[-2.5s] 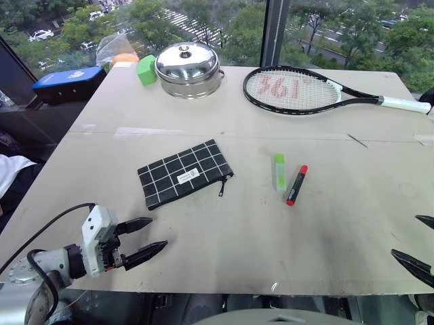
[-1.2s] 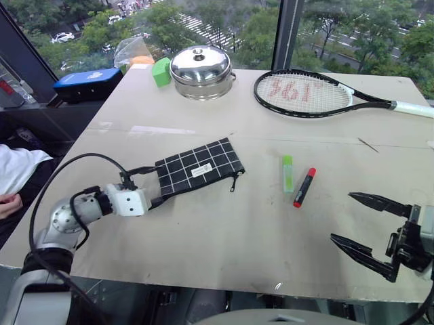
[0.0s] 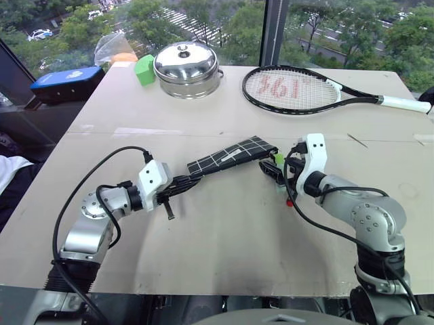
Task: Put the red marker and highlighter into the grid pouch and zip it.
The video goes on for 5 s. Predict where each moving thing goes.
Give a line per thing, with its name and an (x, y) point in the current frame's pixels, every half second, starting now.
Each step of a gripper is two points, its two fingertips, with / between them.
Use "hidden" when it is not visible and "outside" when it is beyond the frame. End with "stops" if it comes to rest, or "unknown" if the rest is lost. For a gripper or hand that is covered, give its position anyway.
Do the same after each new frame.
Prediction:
black grid pouch: (234, 157) (231, 158) (231, 161) (232, 160) (235, 160) (237, 160) (244, 160) (251, 157) (262, 157) stops
left gripper: (198, 176)/(201, 179) (199, 180)/(201, 184) (199, 181)/(202, 184) (201, 179)/(203, 183) (203, 179)/(206, 183) (205, 181)/(207, 185) (210, 177)/(212, 181) (218, 178)/(220, 181) (226, 175)/(228, 179) (227, 168)/(230, 171) (227, 167)/(230, 170)
right gripper: (273, 156)/(259, 162) (264, 153)/(259, 157) (266, 156)/(262, 159) (272, 163)/(269, 166) (267, 159)/(264, 162) (268, 156)/(264, 159) (263, 164)/(259, 167) (249, 167)/(246, 169) (231, 173)/(228, 176) (242, 175)/(236, 183) (264, 158)/(260, 163)

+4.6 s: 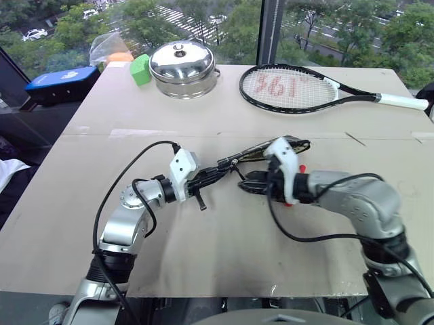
black grid pouch: (266, 152) (263, 154) (253, 153) (245, 147) (237, 141) (234, 140) (234, 141) (238, 144) (247, 150) (256, 157) (264, 161)
green highlighter: (277, 172) (277, 172) (277, 172) (277, 172) (276, 172) (275, 172) (276, 173) (286, 173) (276, 167) (266, 162) (268, 162)
red and black marker: (294, 186) (294, 186) (294, 186) (295, 186) (294, 186) (293, 186) (295, 188) (348, 213) (356, 215) (365, 218) (362, 217)
left gripper: (227, 167)/(230, 170) (227, 167)/(230, 170) (222, 164)/(225, 167) (214, 159)/(217, 162) (206, 154)/(208, 158) (204, 153)/(207, 157) (204, 154)/(207, 158) (206, 156)/(209, 160) (217, 164)/(219, 168) (227, 173)/(230, 177) (231, 171)/(234, 174)
right gripper: (245, 175)/(237, 184) (269, 154)/(266, 158) (262, 150)/(257, 164) (270, 149)/(256, 167) (289, 156)/(264, 163) (289, 161)/(265, 165) (286, 175)/(267, 179) (289, 171)/(283, 177) (290, 158)/(280, 174) (291, 145)/(276, 171) (330, 169)/(314, 186)

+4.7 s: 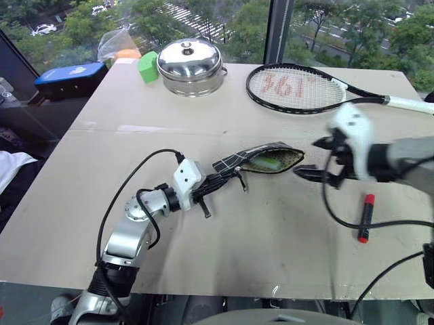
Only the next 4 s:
black grid pouch: (260, 159) (266, 162) (269, 161) (268, 161) (268, 162) (270, 157) (271, 152) (274, 159) (275, 162)
red and black marker: (366, 218) (359, 217) (350, 198) (312, 174) hidden hidden hidden hidden hidden
left gripper: (229, 173)/(232, 177) (232, 169)/(235, 173) (234, 167)/(236, 170) (238, 170)/(241, 173) (241, 172)/(244, 175) (238, 168)/(241, 172) (235, 165)/(237, 169) (234, 166)/(237, 170) (233, 168)/(235, 172)
right gripper: (312, 144)/(293, 170) (341, 186)/(329, 197) (356, 198)/(349, 202) (314, 173)/(309, 180) (275, 154)/(265, 171) (257, 159)/(250, 170) (240, 163)/(236, 169) (282, 170)/(280, 174) (323, 173)/(321, 177)

